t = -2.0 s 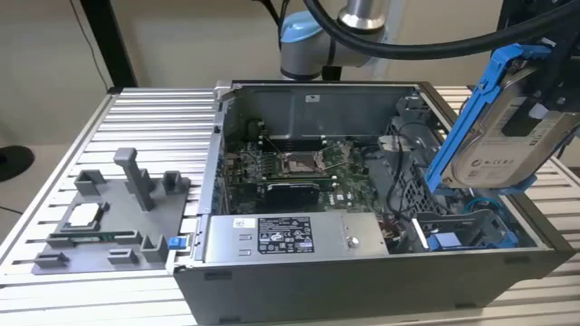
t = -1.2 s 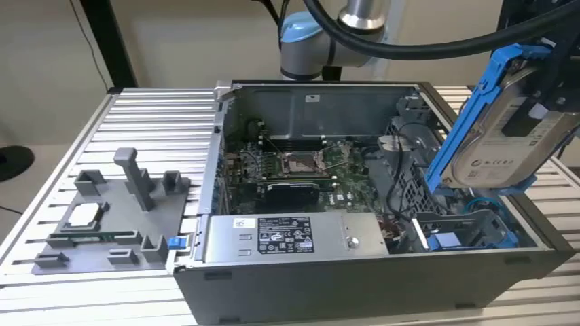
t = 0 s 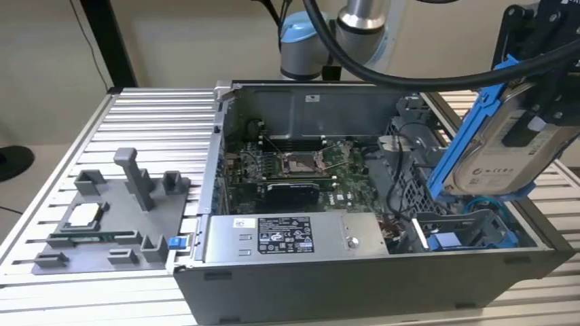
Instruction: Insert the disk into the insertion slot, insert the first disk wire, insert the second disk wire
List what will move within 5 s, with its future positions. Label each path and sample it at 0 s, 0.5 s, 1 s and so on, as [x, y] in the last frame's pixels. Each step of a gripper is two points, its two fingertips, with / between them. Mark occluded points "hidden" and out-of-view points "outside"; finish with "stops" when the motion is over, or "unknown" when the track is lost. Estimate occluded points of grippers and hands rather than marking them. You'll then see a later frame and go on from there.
hard disk in blue caddy: [510, 136] [509, 139] [507, 143] [505, 147] [504, 150] [504, 150] [503, 153] [501, 157] stops
gripper: [505, 135]/[505, 135] [505, 141]/[505, 141] [502, 147]/[502, 147] [501, 150]/[501, 150] [501, 150]/[501, 150] [501, 150]/[501, 150] [499, 152]/[499, 152] [497, 155]/[497, 155] stops

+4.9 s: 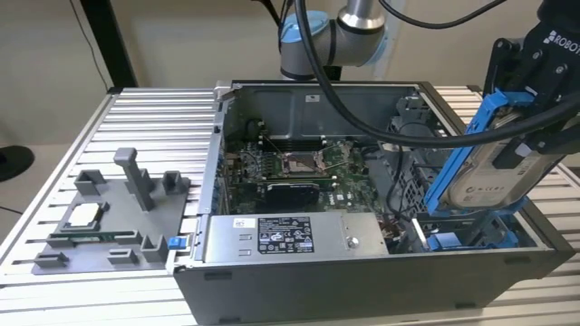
hard disk in blue caddy: [500, 158] [497, 163] [494, 167] [493, 168] [493, 169] [493, 170] [492, 170] [492, 171] stops
gripper: [496, 157]/[496, 157] [493, 161]/[493, 161] [491, 166]/[491, 166] [490, 167]/[490, 167] [489, 168]/[489, 168] [489, 169]/[489, 169] [488, 169]/[488, 169] [488, 171]/[488, 171] stops

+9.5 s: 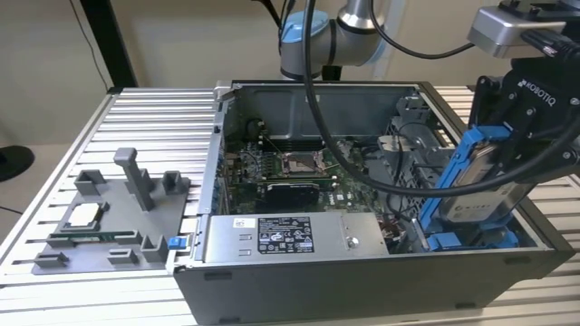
hard disk in blue caddy: [487, 181] [485, 183] [484, 185] [483, 188] [481, 191] [479, 192] [478, 193] [478, 193] [471, 202] [463, 214] [455, 226]
gripper: [481, 180]/[481, 180] [480, 181]/[480, 181] [479, 183]/[479, 183] [476, 188]/[476, 188] [475, 189]/[475, 189] [471, 188]/[471, 188] [470, 188]/[470, 188] [470, 188]/[470, 188] [458, 156]/[497, 211] stops

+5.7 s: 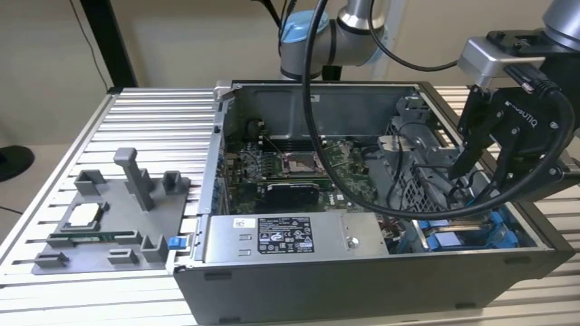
gripper: [458, 155]/[496, 211] [458, 155]/[497, 210] [460, 150]/[499, 205] [458, 145]/[496, 197] [449, 143]/[484, 194] [456, 171]/[456, 171] stops

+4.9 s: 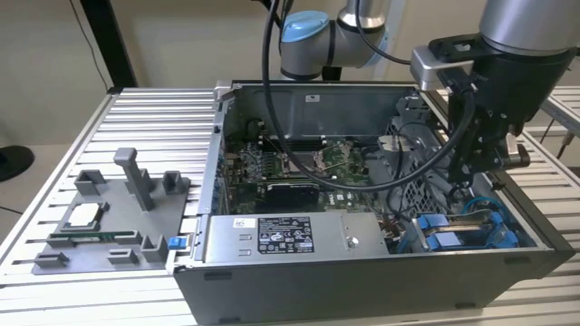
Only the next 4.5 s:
gripper: [459, 174]/[459, 174] [461, 176]/[461, 176] [467, 179]/[467, 179] [476, 180]/[476, 180] [486, 182]/[486, 182] stops

